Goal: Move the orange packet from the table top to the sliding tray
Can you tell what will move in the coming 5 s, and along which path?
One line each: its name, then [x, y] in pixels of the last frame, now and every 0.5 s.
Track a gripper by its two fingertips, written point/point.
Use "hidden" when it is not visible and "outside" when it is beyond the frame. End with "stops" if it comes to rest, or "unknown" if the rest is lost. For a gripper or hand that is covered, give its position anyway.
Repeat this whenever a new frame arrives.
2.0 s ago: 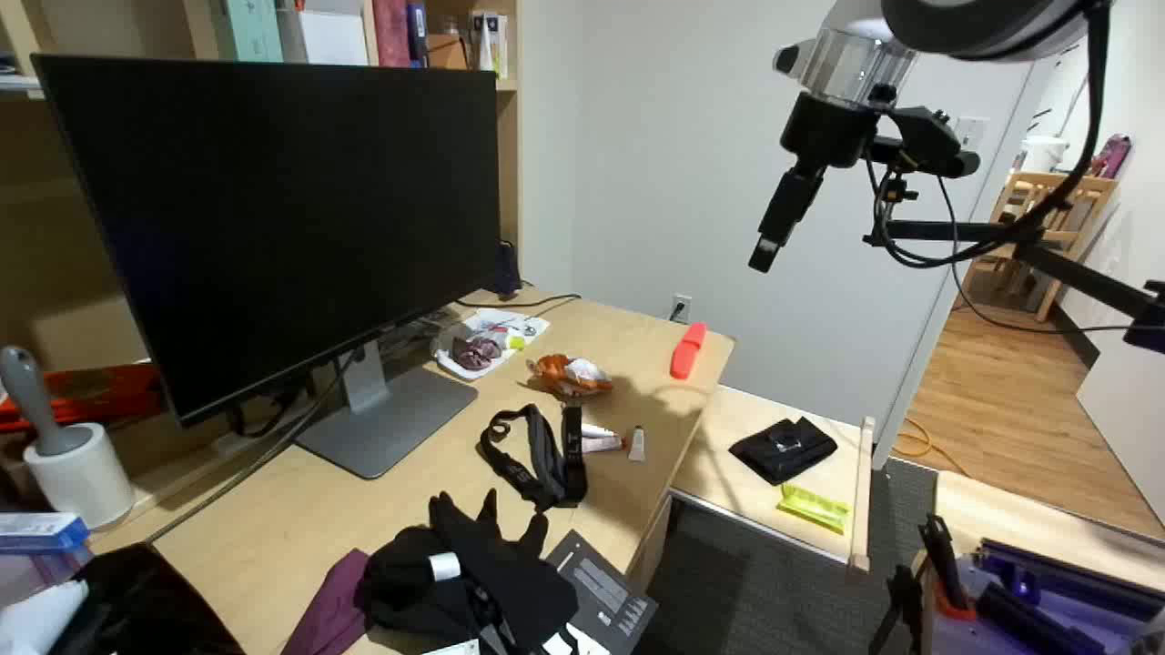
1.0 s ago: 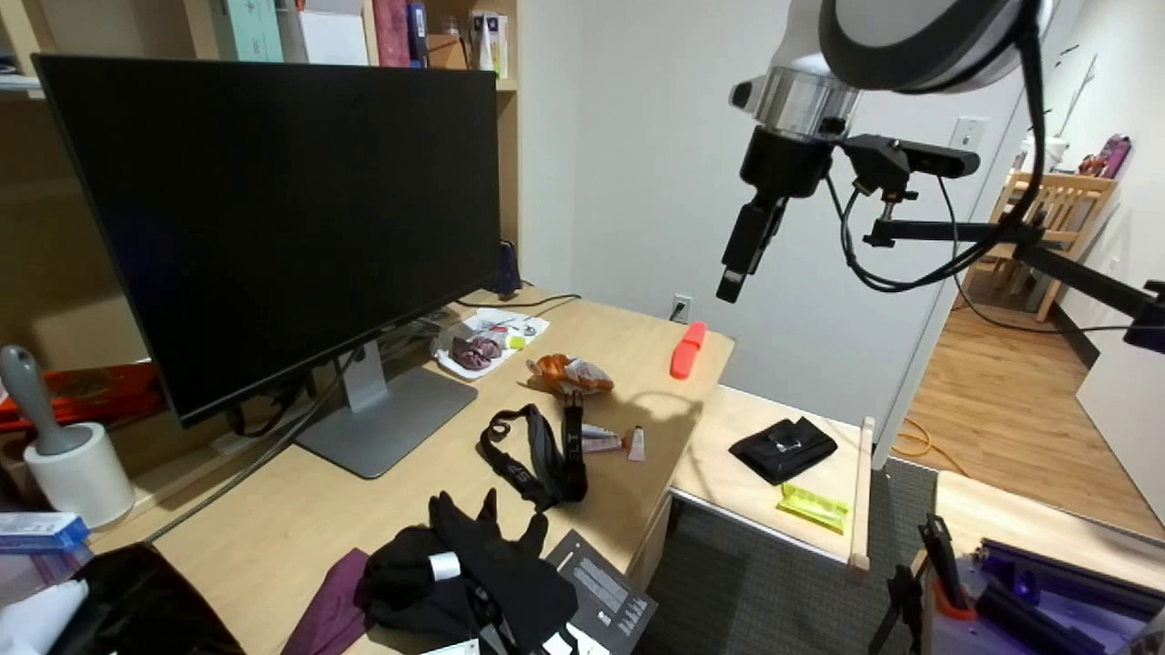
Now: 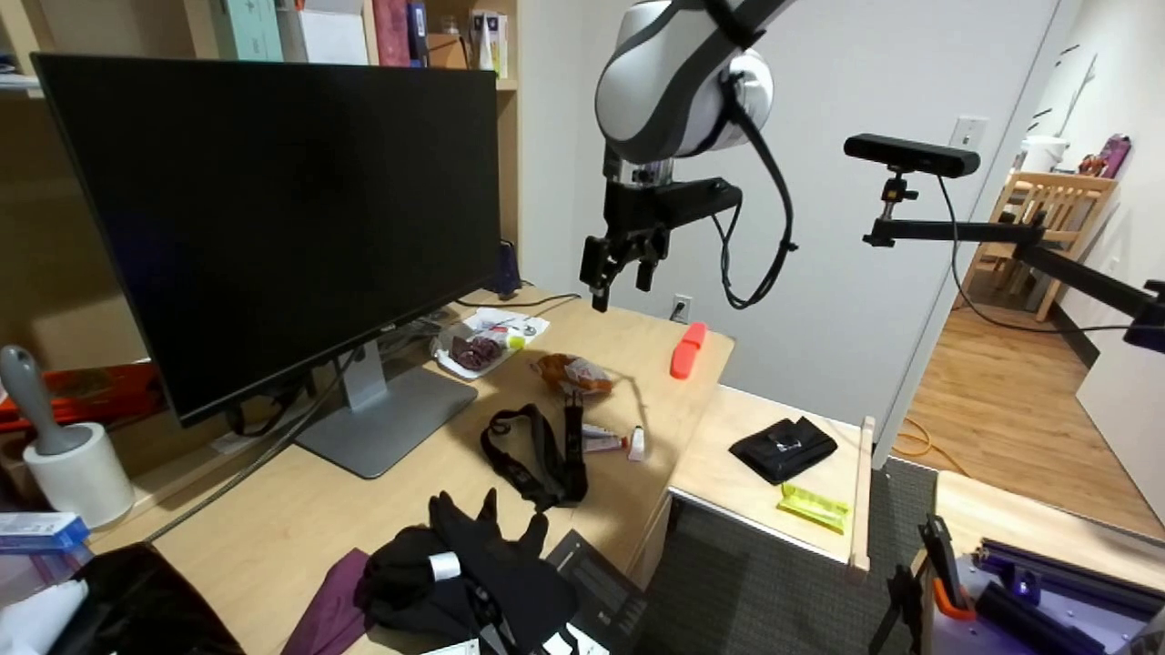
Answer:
gripper: [642, 290]/[602, 309] [627, 306]/[586, 320] [633, 327]/[596, 339] [627, 337]/[594, 349] [622, 352]/[601, 366] [608, 345]/[586, 353] [597, 350]/[574, 358] [588, 361]/[565, 368] [586, 366]/[564, 372] [578, 376]/[567, 379] [574, 368]/[571, 369]

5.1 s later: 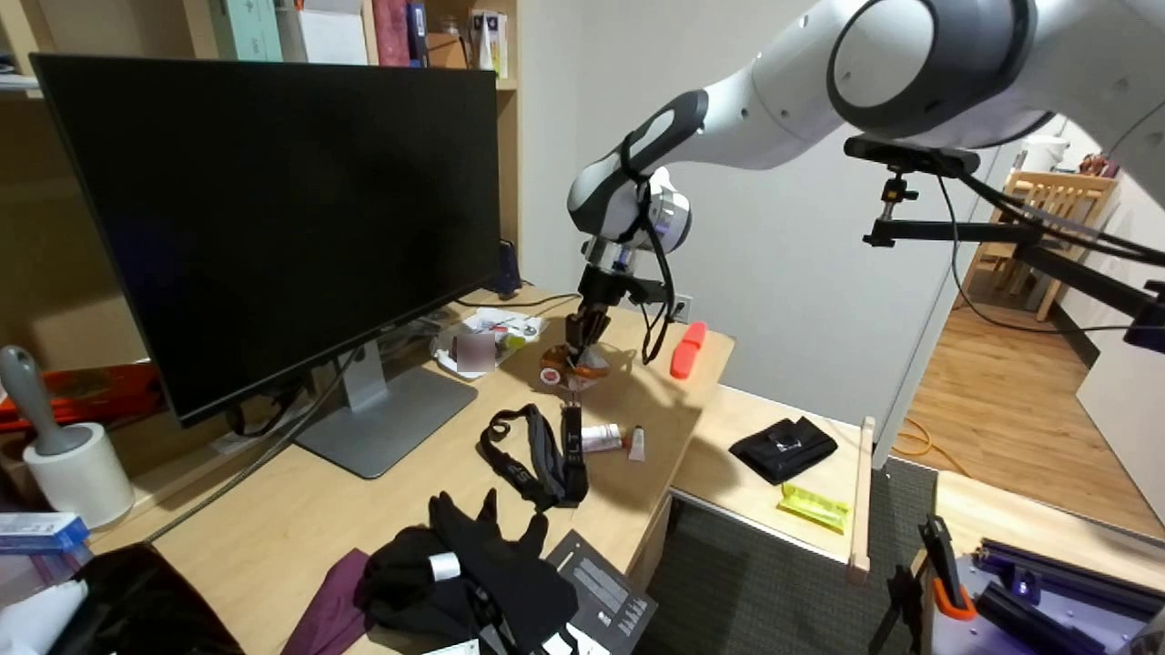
orange snack packet: [573, 368] [637, 349] [669, 349] [674, 351] [710, 362] [734, 371] [748, 379] [754, 387] stops
gripper: [576, 365]/[573, 366] [637, 346]/[635, 348] [669, 347]/[667, 349] [669, 346]/[668, 348] [710, 360]/[710, 363] [732, 367]/[732, 369] [752, 376]/[751, 378] [757, 386]/[756, 389] [756, 392]/[755, 394] [756, 389]/[752, 396] [752, 381]/[743, 396]

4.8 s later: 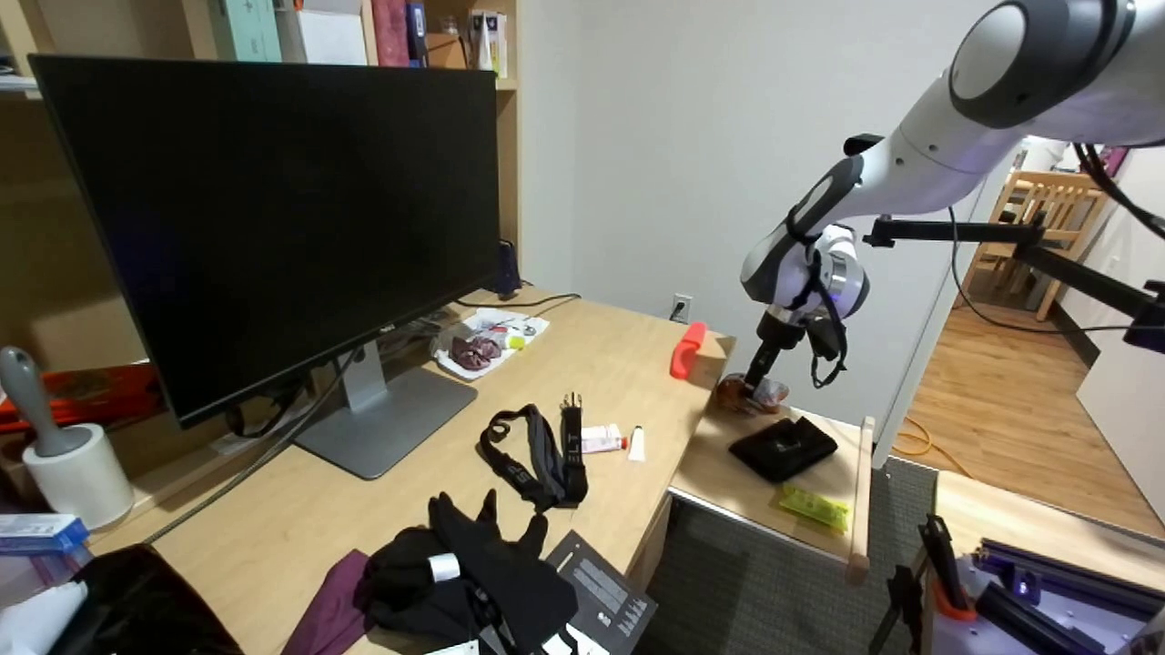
gripper: [754, 385]/[746, 397] [752, 377]/[740, 395] [741, 374]/[730, 391] [737, 363]/[728, 379] [735, 357]/[730, 374] [737, 373]/[736, 394] [721, 391]/[723, 418] [677, 401]/[675, 434] [648, 399]/[634, 433] [655, 401]/[635, 433] [679, 375]/[661, 406]

